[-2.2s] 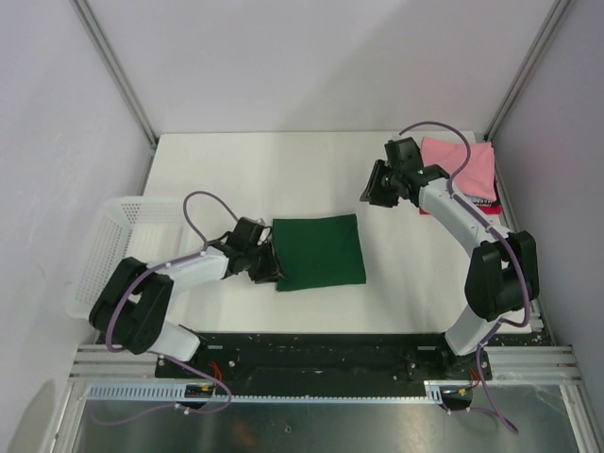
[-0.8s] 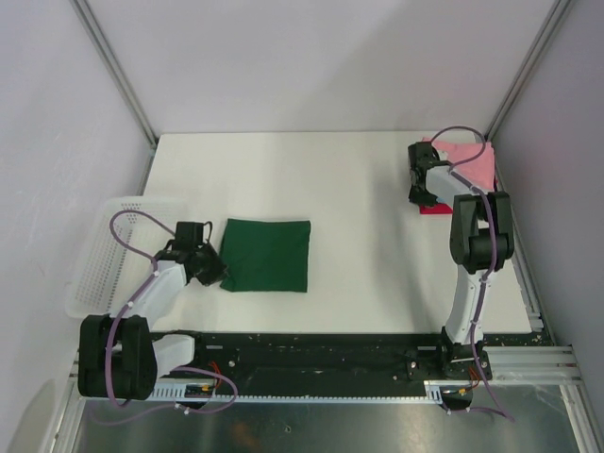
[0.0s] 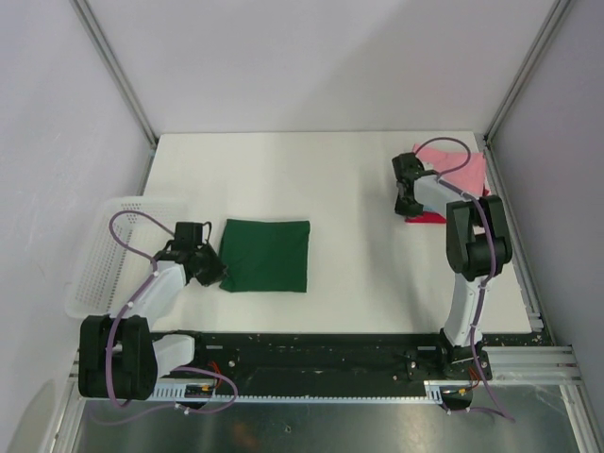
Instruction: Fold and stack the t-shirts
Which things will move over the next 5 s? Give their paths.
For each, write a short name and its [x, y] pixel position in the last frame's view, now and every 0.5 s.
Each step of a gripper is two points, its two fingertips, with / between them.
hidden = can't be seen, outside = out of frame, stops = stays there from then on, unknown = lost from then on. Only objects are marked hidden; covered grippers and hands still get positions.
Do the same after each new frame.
pink-topped stack of folded t-shirts: [447, 184] [392, 220] stops
robot's left gripper: [226, 275]/[226, 275] [226, 276]/[226, 276] [214, 278]/[226, 269] [207, 283]/[220, 269] [210, 284]/[223, 271] [212, 283]/[224, 270] [213, 283]/[225, 270] [218, 293]/[230, 280] [217, 299]/[229, 287] [220, 288]/[220, 288] [218, 266]/[218, 266]
robot's right gripper: [408, 217]/[408, 217] [345, 246]/[347, 246] [310, 240]/[325, 241] [295, 231]/[310, 233] [290, 230]/[305, 231] [289, 225]/[305, 228] [284, 222]/[300, 224] [292, 229]/[293, 229] stops

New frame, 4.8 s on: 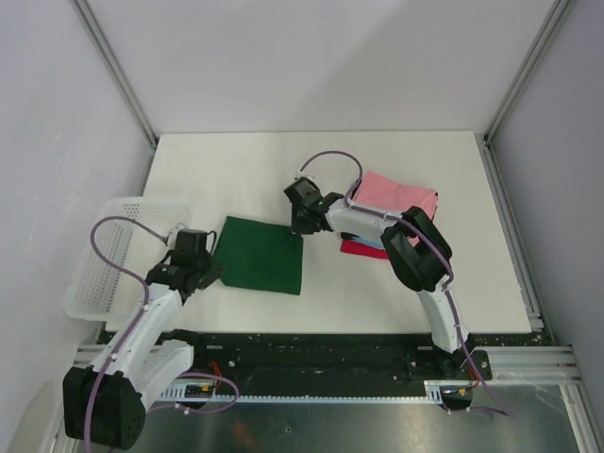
folded green t-shirt: [260, 256] [270, 242] [286, 225] [347, 184] [390, 187] [400, 194] [400, 200] [397, 207] [396, 206] [396, 204] [398, 196]
robot's left gripper: [218, 272]/[218, 272] [221, 255]/[221, 255] [237, 228]/[237, 228] [297, 189]/[297, 189] [342, 187]/[342, 187] [349, 189]/[349, 189] [344, 224]/[348, 223] [334, 222]/[345, 220] [292, 223]/[303, 220] [278, 230]/[288, 227] [277, 228]/[287, 225]
robot's right gripper: [296, 232]/[296, 232] [295, 219]/[295, 219] [314, 196]/[314, 196] [397, 156]/[397, 156] [442, 167]/[442, 167] [450, 168]/[450, 168] [439, 180]/[452, 189] [409, 177]/[425, 185] [370, 258]/[386, 265] [378, 250]/[391, 259] [388, 235]/[398, 246]

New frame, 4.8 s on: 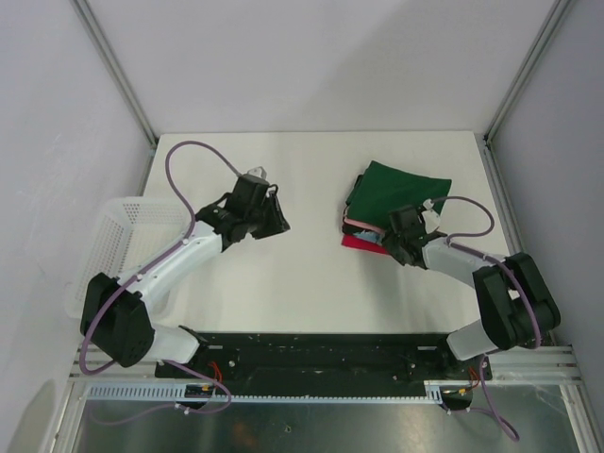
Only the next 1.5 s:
folded green t-shirt: [396, 201] [402, 185] [407, 170] [412, 154]
pink-topped stack of folded t-shirts: [393, 215] [398, 201] [404, 186] [409, 171]
robot's right gripper: [382, 242]/[393, 252] [407, 221]/[414, 233] [409, 202]/[416, 213] [414, 194]/[422, 206]

